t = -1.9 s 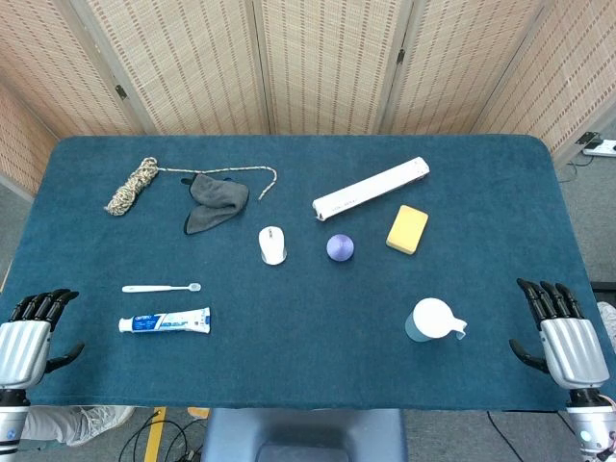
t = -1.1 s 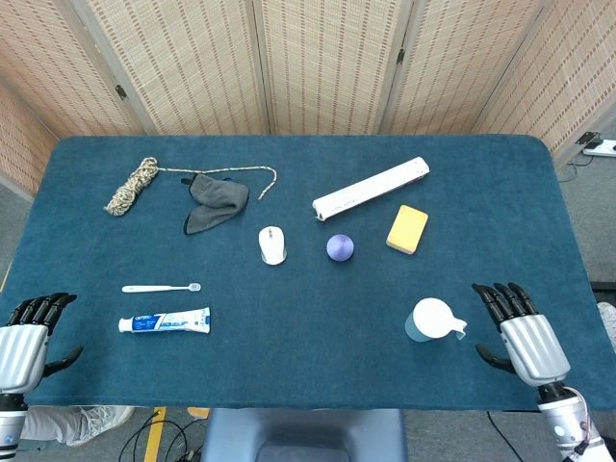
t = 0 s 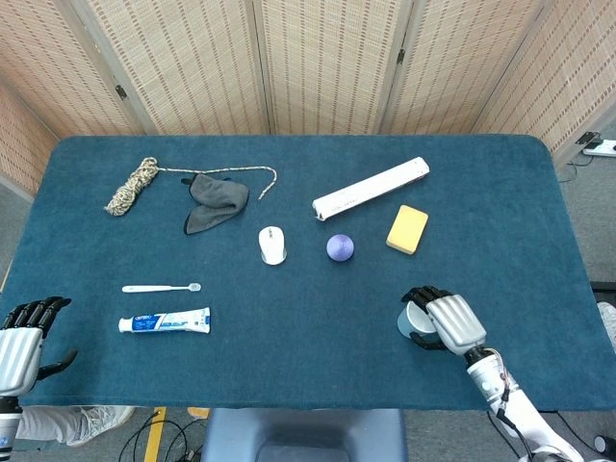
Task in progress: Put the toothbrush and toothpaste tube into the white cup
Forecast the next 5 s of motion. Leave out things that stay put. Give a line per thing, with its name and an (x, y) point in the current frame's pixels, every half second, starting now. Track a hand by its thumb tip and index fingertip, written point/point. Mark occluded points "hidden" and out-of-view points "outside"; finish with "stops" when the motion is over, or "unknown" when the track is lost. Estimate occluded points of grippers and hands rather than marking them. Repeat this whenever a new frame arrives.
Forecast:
white cup with handle: (423, 320) (374, 300) (313, 284) (278, 281) (263, 281) stops
left robot hand: (76, 350)/(71, 300) (73, 350)/(68, 298) (70, 352)/(64, 301) (67, 353)/(62, 302) (67, 353)/(62, 302) (83, 333)/(80, 281) (116, 305)/(121, 264) (128, 288)/(131, 259) (151, 294)/(153, 273) (155, 294)/(158, 278) (159, 294)/(162, 281)
right robot hand: (411, 334)/(402, 299) (365, 315)/(356, 279) (302, 300)/(288, 265) (268, 297)/(252, 267) (264, 300)/(235, 253) (299, 282)/(274, 228) (371, 291)/(356, 232) (398, 291)/(388, 231) (398, 295)/(388, 234) (401, 294)/(392, 233) (403, 294)/(395, 233)

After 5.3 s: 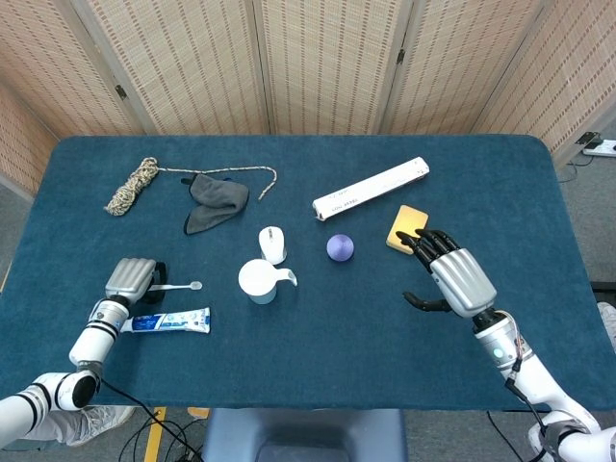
white toothbrush: (163, 287) (164, 284) (171, 269) (208, 258) (260, 259) (271, 263) (264, 268) (251, 274) (244, 279) stops
left robot hand: (161, 294)/(164, 282) (161, 291)/(164, 279) (171, 274)/(172, 262) (213, 262)/(210, 249) (264, 263)/(262, 249) (274, 266)/(272, 254) (260, 269)/(261, 250) (229, 269)/(235, 237) (185, 273)/(192, 243) (157, 295)/(165, 268) (162, 327)/(174, 298)
right robot hand: (404, 294)/(397, 233) (408, 292)/(402, 231) (414, 291)/(411, 230) (423, 290)/(422, 228) (433, 290)/(433, 227) (435, 290)/(437, 228) (432, 292)/(434, 228) (430, 290)/(431, 226) (431, 288)/(433, 224) stops

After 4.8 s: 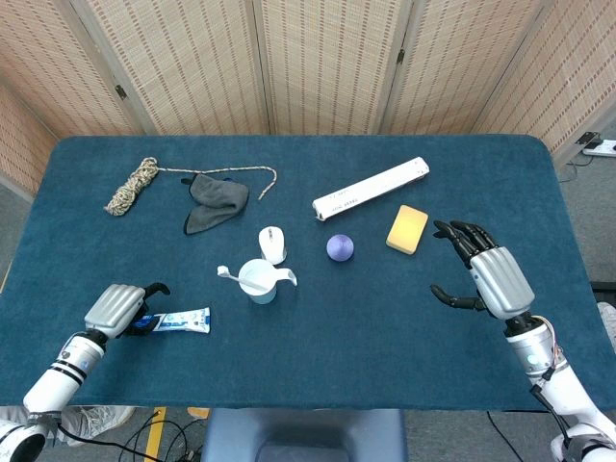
blue and white toothpaste tube: (166, 321) (166, 321) (167, 322) (167, 322) (154, 301) (162, 257) (198, 232) (238, 238) (259, 251) (260, 257) (259, 264)
left robot hand: (158, 320)/(169, 293) (169, 338)/(182, 306) (180, 334)/(188, 310) (179, 334)/(186, 311) (169, 309)/(171, 286) (167, 264)/(158, 236) (194, 237)/(179, 204) (235, 246)/(224, 209) (257, 259)/(249, 225) (259, 264)/(252, 232) (256, 270)/(254, 237)
right robot hand: (431, 286)/(434, 222) (433, 285)/(437, 221) (434, 284)/(438, 221) (435, 286)/(439, 223) (438, 286)/(443, 222) (438, 286)/(444, 222) (441, 285)/(448, 221) (444, 285)/(452, 221) stops

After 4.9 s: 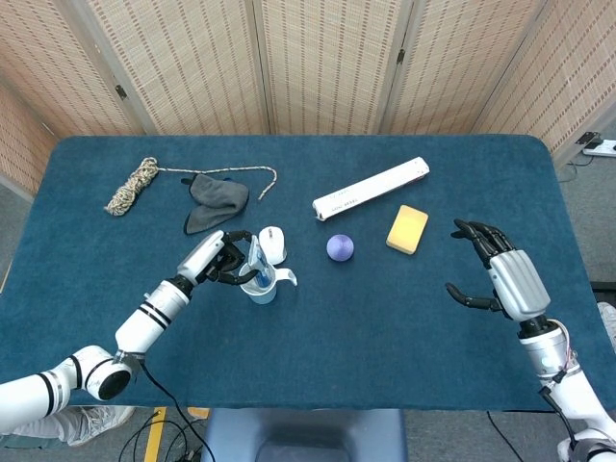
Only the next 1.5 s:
left robot hand: (257, 271)/(252, 239) (248, 259)/(258, 222) (183, 233)/(187, 204) (114, 269)/(115, 241)
right robot hand: (447, 284)/(454, 220) (448, 284)/(457, 220) (458, 286)/(466, 221) (482, 298)/(490, 237)

